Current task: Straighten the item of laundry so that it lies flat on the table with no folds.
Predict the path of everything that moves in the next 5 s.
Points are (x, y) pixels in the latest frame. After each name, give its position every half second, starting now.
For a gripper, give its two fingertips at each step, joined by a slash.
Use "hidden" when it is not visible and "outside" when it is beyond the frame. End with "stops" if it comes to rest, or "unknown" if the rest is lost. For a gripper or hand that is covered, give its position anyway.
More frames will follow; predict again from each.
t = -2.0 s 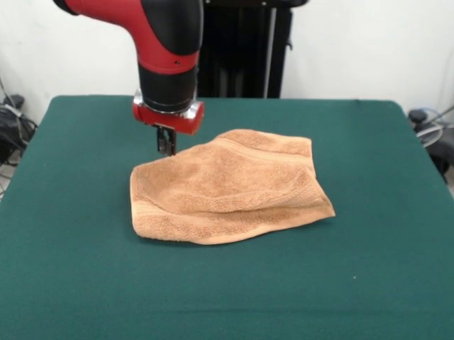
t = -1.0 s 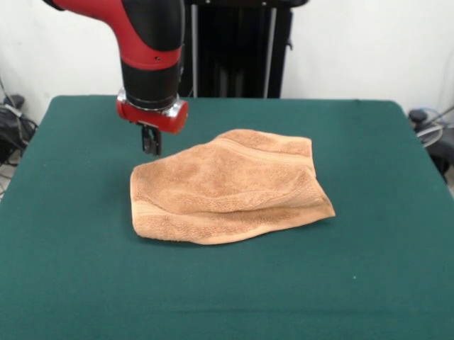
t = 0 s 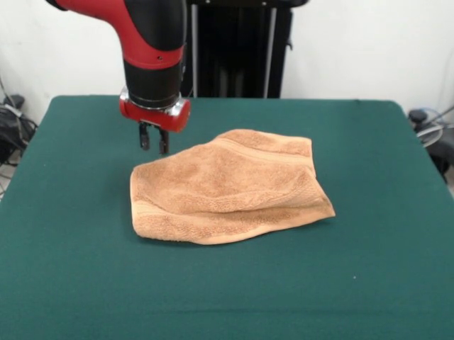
gripper: (160, 153)/(154, 152) (168, 155)/(146, 149) (168, 156)/(146, 150) (171, 157)/(149, 151) (181, 161)/(158, 155) (190, 164)/(167, 159) (189, 171)/(167, 166) (190, 178)/(168, 173) (189, 170)/(166, 165) (188, 151)/(164, 146) (194, 153)/(171, 148)

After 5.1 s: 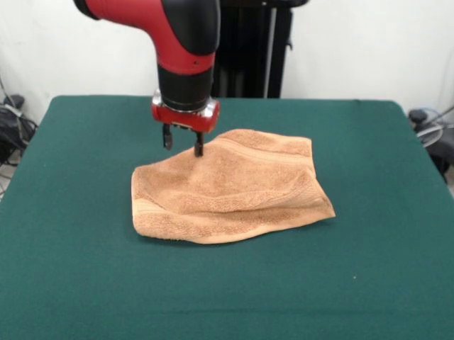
gripper: (197, 155)/(175, 150) (201, 159)/(180, 155) (200, 159)/(178, 155) (197, 158)/(175, 154) (201, 158)/(179, 154) (218, 163)/(195, 159) (210, 166)/(188, 161) (188, 161)/(166, 155) (183, 159)/(161, 153) (184, 160)/(163, 154) (188, 161)/(167, 155)

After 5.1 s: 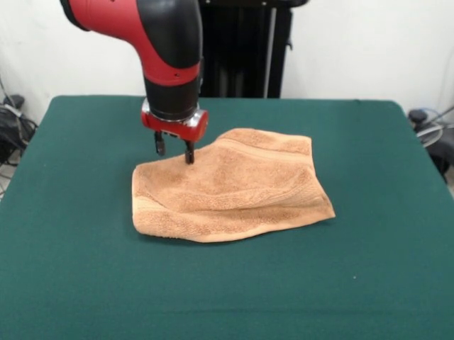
orange towel: (231, 187) (231, 187) (230, 187) (230, 186) (230, 186) (230, 187) (229, 188) (226, 189) (221, 191) stops
gripper: (188, 162)/(167, 156) (189, 166)/(168, 161) (183, 165)/(175, 163) (179, 164)/(179, 164) (179, 164)/(179, 164) (180, 164)/(180, 164) (181, 164)/(181, 164) (176, 162)/(176, 162) (169, 159)/(169, 159) stops

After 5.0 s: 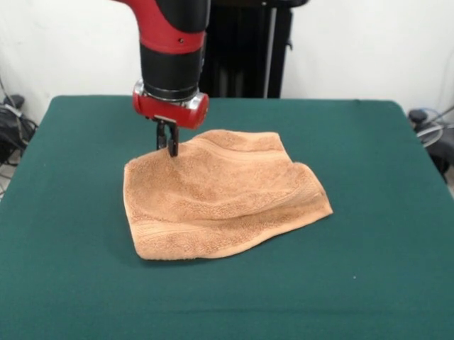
orange towel: (218, 193) (212, 192) (204, 192) (197, 191) (193, 190) (189, 188) (187, 186) (188, 184) (187, 184) (182, 184) (169, 181)
gripper: (170, 154)/(170, 154) (164, 147)/(164, 147) (155, 143)/(155, 143) (152, 139)/(152, 139) (150, 137)/(150, 137) (146, 131)/(146, 131) (153, 128)/(153, 128) (158, 126)/(158, 126) (149, 129)/(149, 129) (145, 123)/(145, 123) (130, 115)/(130, 115)

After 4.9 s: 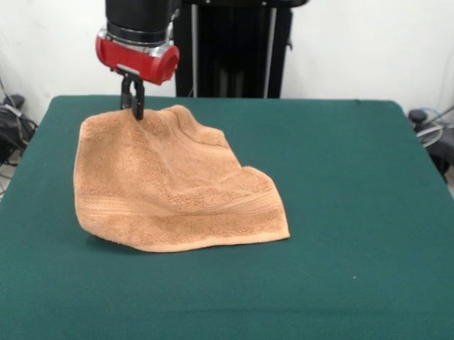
orange towel: (171, 182) (163, 179) (161, 183) (165, 188) stops
gripper: (135, 117)/(135, 117) (130, 111)/(130, 111) (135, 111)/(133, 110) (146, 116)/(124, 107) (150, 117)/(128, 109) (156, 132)/(134, 123) (156, 155)/(135, 147) (149, 176)/(127, 168) (147, 189)/(124, 181) (149, 202)/(126, 193) (150, 207)/(128, 198)

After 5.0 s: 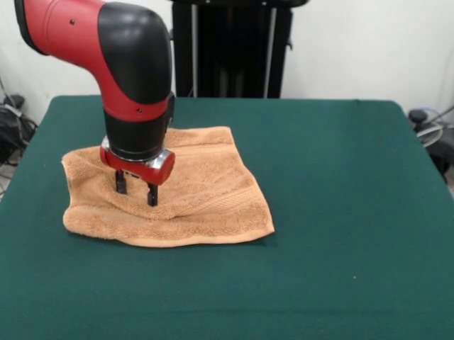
gripper: (150, 206)/(128, 198) (150, 206)/(128, 198) (144, 202)/(136, 199) (141, 200)/(141, 200) (141, 200)/(141, 200) (139, 194)/(139, 194) (140, 194)/(117, 185) (140, 194)/(117, 185) (141, 195)/(118, 187) (133, 194)/(110, 187) (135, 192)/(111, 186)

